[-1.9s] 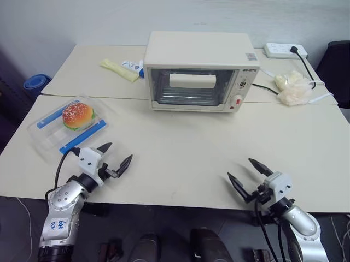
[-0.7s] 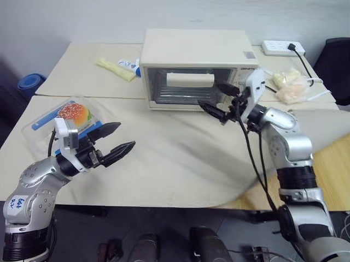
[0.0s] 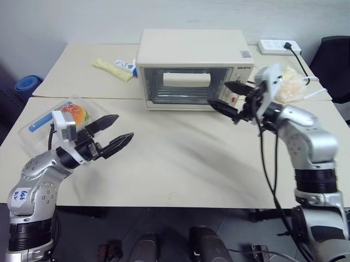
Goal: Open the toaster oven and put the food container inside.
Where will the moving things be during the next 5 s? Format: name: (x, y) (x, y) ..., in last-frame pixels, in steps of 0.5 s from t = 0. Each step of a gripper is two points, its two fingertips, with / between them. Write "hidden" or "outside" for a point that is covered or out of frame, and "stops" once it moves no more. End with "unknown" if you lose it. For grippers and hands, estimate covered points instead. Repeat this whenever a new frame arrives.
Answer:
glass oven door with white handle: (189, 87) (189, 87) (185, 106) (186, 105) (186, 115) (186, 126) stops
clear container with blue clips: (60, 127) (60, 127) (60, 127) (58, 129) (61, 128) (63, 127) (65, 127) (68, 125) (62, 129) (73, 128) (110, 124)
toy hamburger: (72, 117) (72, 117) (72, 117) (68, 118) (71, 117) (74, 117) (74, 116) (79, 115) (73, 117) (75, 121) (107, 118)
left gripper: (119, 116)/(134, 133) (119, 115)/(135, 133) (98, 92)/(109, 101) (141, 93)/(143, 95) (145, 111)/(150, 116) (149, 129)/(156, 136) (54, 147)/(77, 150) (29, 135)/(34, 139) (42, 138)/(43, 142) (50, 138)/(51, 143) (85, 128)/(85, 133)
right gripper: (224, 83)/(207, 100) (211, 82)/(192, 98) (207, 115)/(192, 135) (208, 112)/(191, 133) (226, 122)/(210, 144) (244, 131)/(230, 155) (225, 132)/(216, 159) (220, 133)/(211, 162) (219, 132)/(209, 160) (221, 134)/(210, 162) (228, 139)/(214, 166)

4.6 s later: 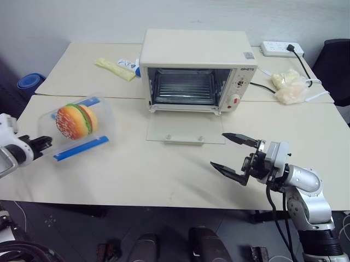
clear container with blue clips: (76, 127) (119, 123) (161, 120) (188, 117) (188, 118) (190, 115) (188, 92) (189, 86) (189, 87) stops
toy hamburger: (77, 121) (115, 118) (153, 114) (178, 112) (177, 110) (180, 110) (179, 92) (174, 85) stops
left gripper: (51, 138)/(52, 144) (93, 126)/(93, 130) (134, 113)/(134, 117) (156, 108)/(156, 111) (126, 121)/(127, 123) (165, 135)/(166, 137) (165, 114)/(166, 116) (157, 99)/(159, 101) (159, 118)/(160, 120) (165, 103)/(167, 106) (144, 109)/(151, 121)
right gripper: (221, 134)/(210, 162) (229, 140)/(215, 167) (237, 146)/(219, 171) (238, 150)/(221, 171) (217, 151)/(211, 162) (204, 137)/(203, 139) (203, 109)/(202, 111) (199, 102)/(197, 104) (199, 104)/(197, 106) (221, 119)/(220, 121) (241, 138)/(240, 139)

